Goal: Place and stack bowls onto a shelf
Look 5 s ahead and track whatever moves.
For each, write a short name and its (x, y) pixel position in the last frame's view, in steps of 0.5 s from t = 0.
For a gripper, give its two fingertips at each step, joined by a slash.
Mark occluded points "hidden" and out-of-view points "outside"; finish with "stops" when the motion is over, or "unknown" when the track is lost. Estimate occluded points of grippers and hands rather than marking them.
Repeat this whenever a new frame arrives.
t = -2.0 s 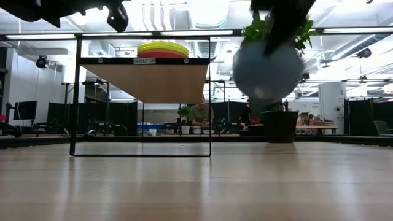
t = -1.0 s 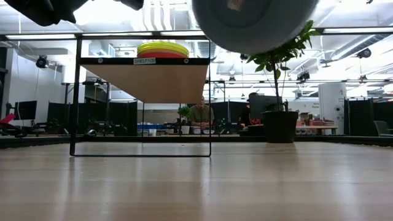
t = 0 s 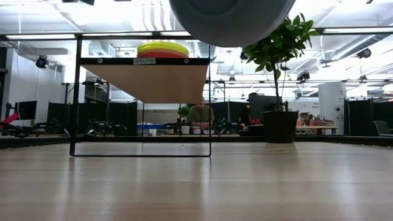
gray bowl: (232, 0) (220, 0) (210, 0) hidden hidden (146, 1) (164, 29) (168, 43) (169, 47) (169, 47) (168, 51)
robot's left gripper: outside outside outside outside outside outside (162, 16)/(162, 16) (165, 32)/(165, 32) (165, 32)/(165, 32) (172, 7)/(171, 6) (172, 35)/(172, 35)

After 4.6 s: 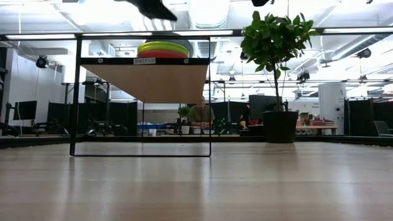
gray bowl: (169, 47) (168, 52) (168, 56) stops
robot's left gripper: (173, 16)/(172, 15) (171, 36)/(171, 36) (171, 31)/(171, 31) outside outside (99, 10)/(99, 10) (95, 20)/(95, 20) (97, 50)/(97, 50) (106, 68)/(106, 68) (106, 75)/(106, 75) (107, 78)/(107, 78)
robot's right gripper: outside outside outside outside (276, 10)/(270, 16) (303, 19)/(298, 24) (320, 27)/(315, 30) (317, 48)/(313, 50) (310, 47)/(308, 48) (309, 50)/(308, 51) (309, 50)/(308, 51)

